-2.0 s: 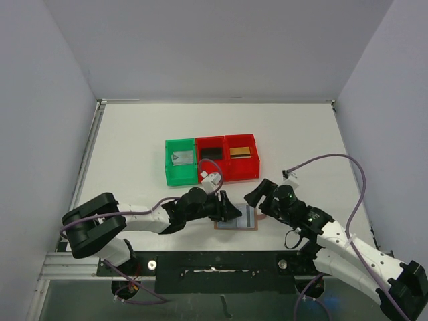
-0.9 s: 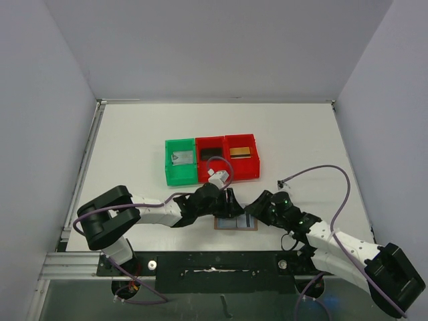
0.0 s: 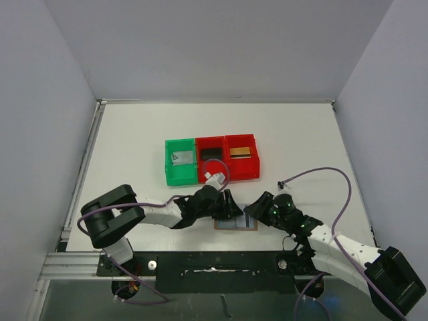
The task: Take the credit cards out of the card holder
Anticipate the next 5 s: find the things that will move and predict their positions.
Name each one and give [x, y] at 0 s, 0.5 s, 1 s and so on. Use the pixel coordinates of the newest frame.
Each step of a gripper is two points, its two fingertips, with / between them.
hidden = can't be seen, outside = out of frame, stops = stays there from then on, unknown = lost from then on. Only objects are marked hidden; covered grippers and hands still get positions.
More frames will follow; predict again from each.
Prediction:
silver card with black stripe: [245, 217] [244, 217] [244, 217] [243, 217] [243, 217] [240, 217] [237, 216] [237, 217] [237, 217] [233, 212] [222, 207]
robot's left gripper: [236, 214]/[242, 213] [235, 214]/[242, 213] [235, 214]/[241, 213] [236, 215]/[238, 215] [237, 217]/[237, 217] [234, 216]/[234, 216] [232, 216]/[232, 216] [232, 217]/[232, 217] [236, 217]/[236, 217] [232, 211]/[232, 211] [213, 206]/[213, 206]
robot's right gripper: [245, 211]/[250, 215] [244, 211]/[249, 215] [243, 213]/[248, 216] [243, 213]/[248, 216] [243, 213]/[248, 216] [243, 213]/[248, 216] [244, 211]/[251, 215] [237, 214]/[243, 218] [238, 214]/[243, 217] [243, 211]/[252, 215] [233, 212]/[241, 215]

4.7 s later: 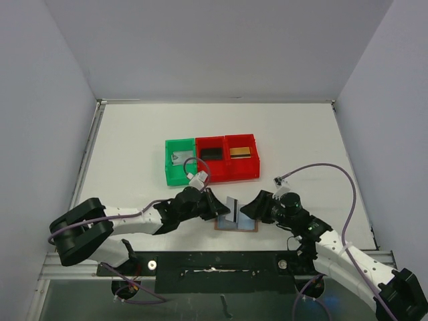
silver card with black stripe: [231, 209] [217, 206] [203, 202] [191, 191] [183, 178] [185, 173] stops
robot's left gripper: [230, 210]/[230, 210] [208, 204]/[208, 204] [199, 205]/[199, 205] [192, 191]/[192, 191] [178, 178]/[178, 178] [180, 174]/[180, 174] stops
robot's right gripper: [241, 209]/[250, 212] [228, 212]/[237, 215] [229, 208]/[240, 211] [232, 186]/[247, 189] [230, 152]/[241, 159] [196, 165]/[203, 166] [188, 168]/[192, 167] [187, 170]/[188, 170] stops

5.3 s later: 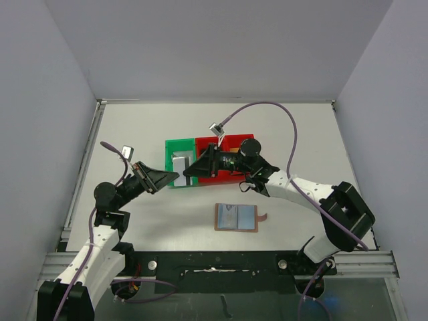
silver card with black stripe: [183, 171] [183, 172] [183, 171] [206, 160] [212, 162] [216, 164] [223, 163] [226, 160] hidden hidden hidden
row of green and red bins: [212, 160] [212, 160] [212, 160] [212, 160] [212, 160] [216, 160] [227, 159] [237, 159] stops
robot's left gripper: [179, 174]/[179, 174] [179, 174]/[179, 174] [179, 174]/[178, 174] [163, 165]/[172, 157] [161, 161]/[171, 154] [170, 153]/[178, 148] [186, 154]/[192, 150] [183, 152]/[192, 146] [136, 148]/[151, 141] [122, 163]/[139, 156] [127, 162]/[144, 158]
robot's right gripper: [183, 173]/[184, 173] [183, 173]/[184, 172] [185, 171]/[185, 171] [207, 160]/[207, 160] [214, 162]/[214, 162] [217, 164]/[217, 164] [223, 165]/[223, 165] [224, 155]/[224, 155] [209, 153]/[209, 153] [204, 151]/[204, 151] [205, 150]/[205, 150]

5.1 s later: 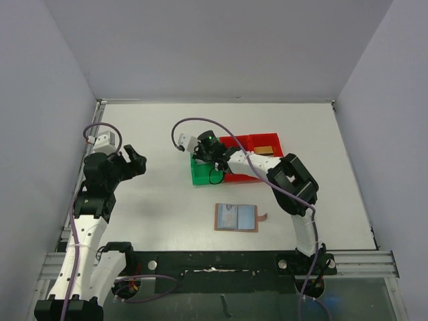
robot's left gripper: [128, 163]/[145, 158] [131, 165]/[148, 161] [135, 165]/[151, 162] [138, 165]/[154, 163] [137, 165]/[153, 162] [134, 162]/[150, 159] [131, 160]/[147, 156] [131, 160]/[146, 155] [133, 161]/[148, 158] [128, 174]/[142, 163] [177, 198]/[191, 195]
robot's right gripper: [205, 150]/[205, 150] [205, 151]/[205, 150] [204, 153]/[205, 150] [204, 156]/[206, 149] [202, 156]/[206, 146] [205, 149]/[211, 140] [220, 175]/[236, 168] [231, 202]/[245, 204] [229, 206]/[241, 209] [228, 205]/[239, 209] [226, 207]/[238, 210]

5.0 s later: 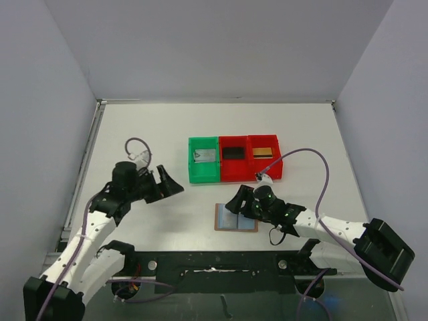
robot's left gripper: [170, 194]/[183, 188] [186, 201]/[204, 200] [205, 207]/[218, 208] [216, 208]/[225, 209] [220, 214]/[225, 214] [220, 214]/[224, 215] [221, 214]/[224, 215] [221, 214]/[224, 215] [219, 214]/[222, 214] [219, 214]/[222, 214] [213, 213]/[220, 215]
robot's right gripper: [226, 206]/[238, 210] [226, 207]/[238, 211] [230, 210]/[239, 214] [234, 212]/[238, 214] [235, 212]/[237, 213] [235, 213]/[235, 213] [238, 212]/[238, 212] [232, 212]/[235, 213] stops

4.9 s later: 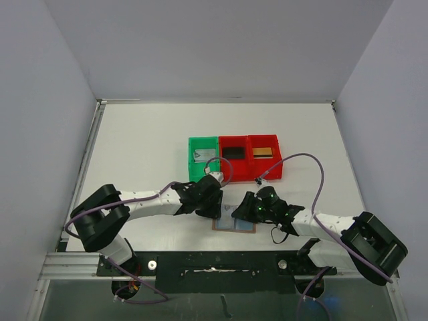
silver printed card: [227, 217] [227, 217] [227, 217] [228, 218] [229, 218] [229, 218] [229, 217] [231, 218] [236, 218] stops
robot's left gripper: [214, 214]/[220, 216] [219, 213]/[222, 214] [222, 218]/[222, 218] [222, 218]/[222, 219] [223, 218]/[223, 218] [223, 218]/[223, 218] [222, 219]/[222, 219] [223, 219]/[223, 219] [222, 218]/[222, 218] [227, 206]/[234, 207] [232, 216]/[233, 217]
robot's right gripper: [232, 215]/[235, 216] [233, 214]/[235, 215] [232, 214]/[235, 215] [234, 215]/[234, 215] [237, 215]/[237, 215] [234, 216]/[237, 218] [234, 216]/[234, 216] [237, 216]/[237, 216] [243, 215]/[243, 215] stops

